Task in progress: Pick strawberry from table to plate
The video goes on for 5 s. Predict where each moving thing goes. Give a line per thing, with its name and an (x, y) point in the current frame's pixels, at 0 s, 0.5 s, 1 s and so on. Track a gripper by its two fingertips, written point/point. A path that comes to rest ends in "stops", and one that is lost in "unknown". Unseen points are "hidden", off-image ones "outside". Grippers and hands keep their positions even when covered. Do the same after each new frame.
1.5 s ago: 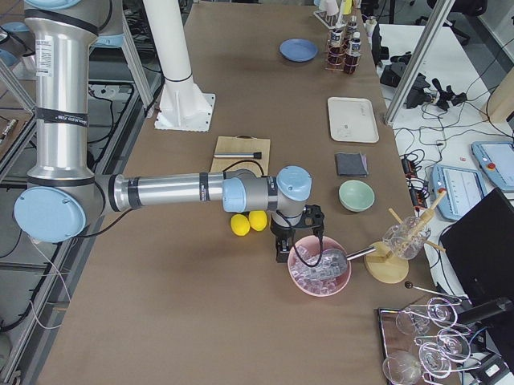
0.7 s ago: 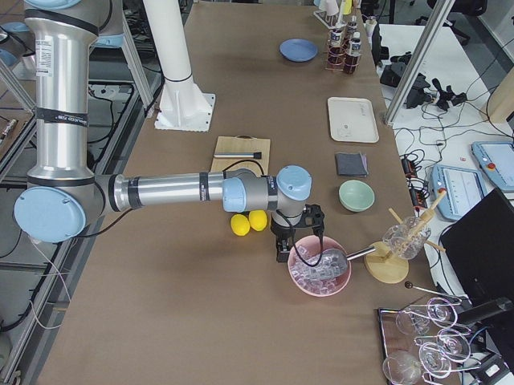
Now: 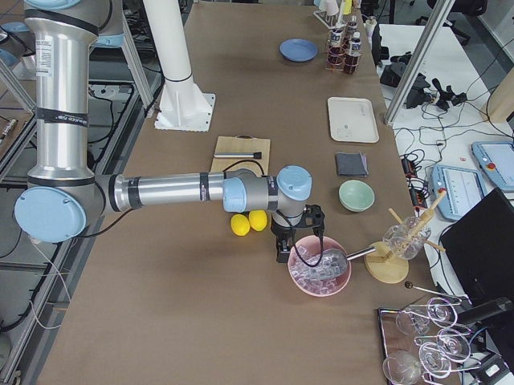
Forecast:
blue plate: (299, 50) (299, 50) (299, 50) (299, 50) (299, 50) (299, 50) (299, 50) (298, 50) (297, 51) (298, 55) (300, 61)
left gripper: outside outside outside outside (305, 14)/(305, 11) (303, 26)/(303, 23) (302, 37)/(302, 34) (300, 40)/(300, 38) (299, 43)/(299, 41) (298, 47)/(298, 45) (299, 52)/(299, 51)
right gripper: (282, 261)/(282, 245) (290, 250)/(289, 235) (298, 239)/(297, 224) (308, 223)/(304, 208) (319, 197)/(310, 183) (319, 187)/(310, 173) (320, 178)/(310, 164) stops

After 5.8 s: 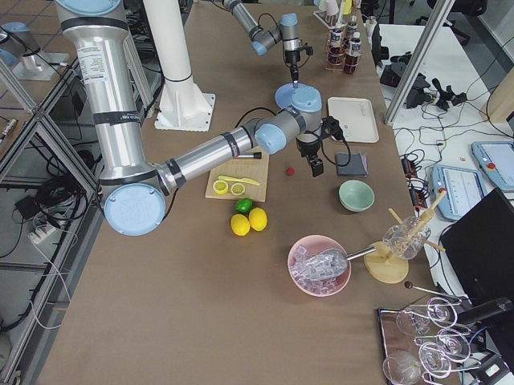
blue plate: (296, 97) (288, 109) (288, 111) stops
left gripper: (296, 88)/(296, 86) (288, 99)/(288, 97) (294, 79)/(294, 76) (300, 56)/(300, 52) outside outside outside outside outside outside outside
right gripper: (318, 176)/(309, 162) (317, 177)/(308, 163) (311, 174)/(305, 161) (304, 171)/(302, 158) (300, 174)/(298, 162) (295, 177)/(294, 165) (291, 178)/(291, 168) (292, 171)/(292, 164) (295, 157)/(295, 151) (297, 136)/(297, 131) (293, 126)/(293, 121)

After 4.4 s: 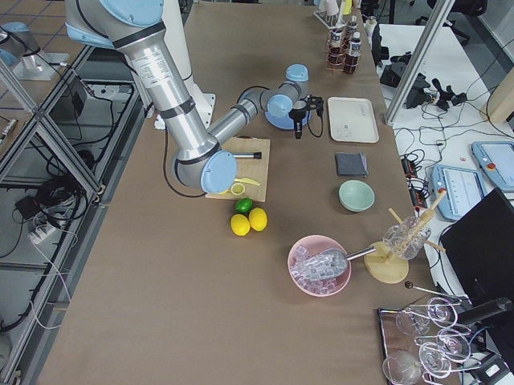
right gripper: (298, 139)/(298, 133) (294, 128)/(294, 123) (290, 118)/(290, 113) (287, 114)/(287, 109) (287, 116)/(287, 110) (288, 119)/(288, 112) (306, 127)/(305, 120) (317, 153)/(314, 143) (319, 200)/(312, 186) (316, 245)/(306, 228) (294, 282)/(290, 262)

